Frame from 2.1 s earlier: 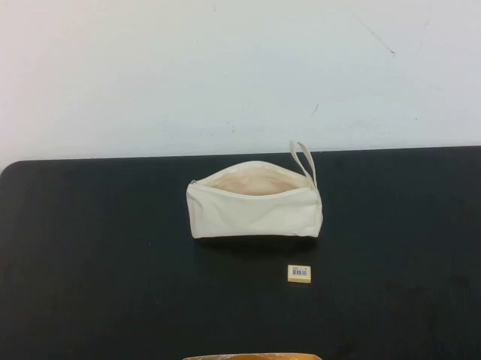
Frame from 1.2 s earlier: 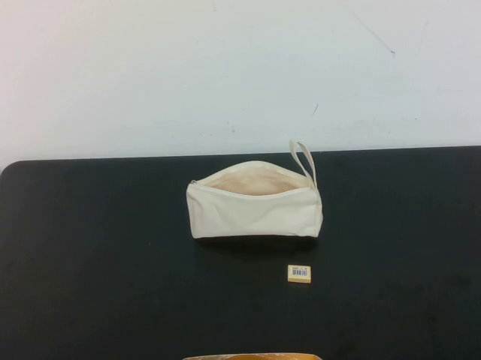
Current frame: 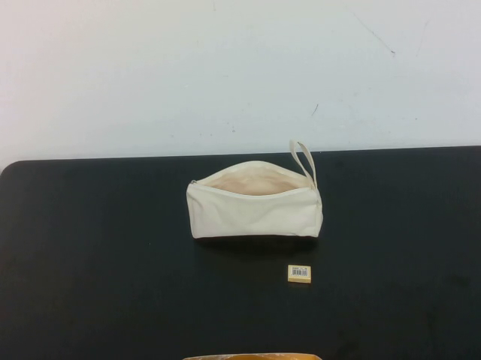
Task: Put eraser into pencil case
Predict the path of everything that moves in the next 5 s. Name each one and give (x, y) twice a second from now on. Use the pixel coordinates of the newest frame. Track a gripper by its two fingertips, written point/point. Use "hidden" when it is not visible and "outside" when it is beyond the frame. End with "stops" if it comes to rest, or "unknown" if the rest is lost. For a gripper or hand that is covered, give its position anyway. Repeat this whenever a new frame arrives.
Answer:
robot's right gripper: outside outside outside outside (337, 295)/(346, 266) (306, 323)/(312, 284) (280, 298)/(293, 264) (284, 309)/(297, 278) (291, 302)/(297, 290) (240, 195)/(248, 184) (231, 162)/(251, 142)

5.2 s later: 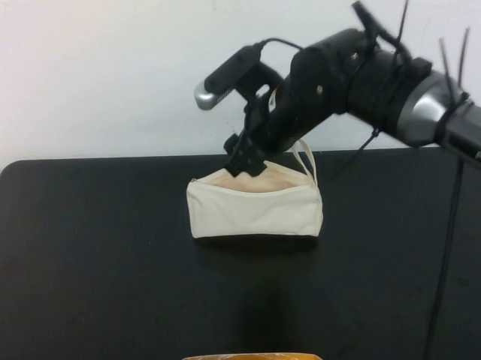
robot's right gripper: (234, 165)/(259, 141) (313, 4)/(314, 3) outside outside outside outside outside outside outside outside outside

